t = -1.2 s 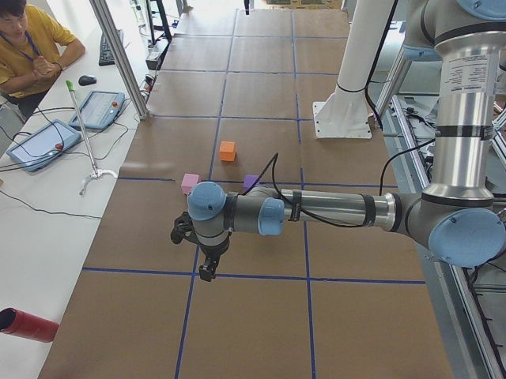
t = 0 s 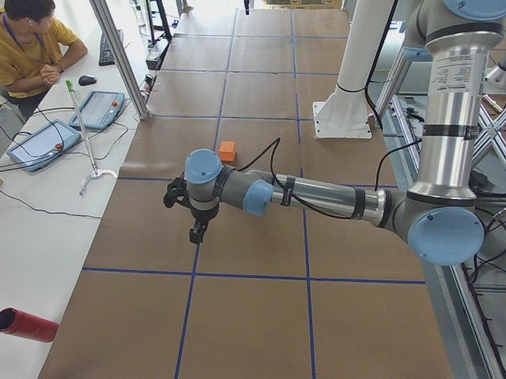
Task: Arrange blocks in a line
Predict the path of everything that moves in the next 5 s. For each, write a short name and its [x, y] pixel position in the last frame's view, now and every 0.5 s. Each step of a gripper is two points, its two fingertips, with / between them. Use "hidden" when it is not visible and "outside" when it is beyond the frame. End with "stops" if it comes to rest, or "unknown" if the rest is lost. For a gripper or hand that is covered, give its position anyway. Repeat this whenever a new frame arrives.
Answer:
orange block: [228, 151] [228, 151] [228, 151] [228, 151] [228, 151] [228, 152] [224, 163] [221, 175] [218, 184] stops
left gripper: [195, 243]/[200, 241] [204, 206]/[206, 202] [213, 168]/[213, 164] [220, 156]/[219, 149] [225, 160]/[225, 151] [228, 159]/[228, 149] [225, 170]/[224, 160] [221, 182]/[221, 172] [217, 190]/[216, 180] [209, 187]/[208, 179] [201, 192]/[202, 184]

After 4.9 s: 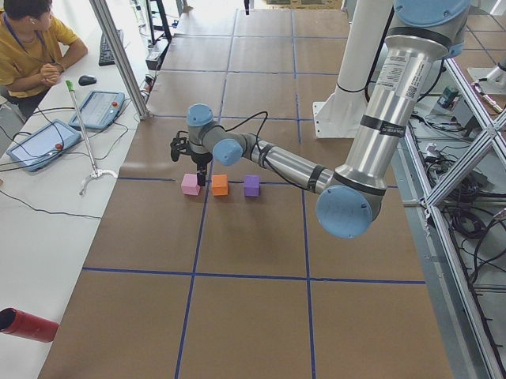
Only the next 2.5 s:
left gripper: [202, 186]/[202, 178] [201, 231]/[203, 225] [200, 271]/[205, 266] [203, 276]/[208, 271] [205, 281]/[211, 277] [205, 280]/[211, 276]

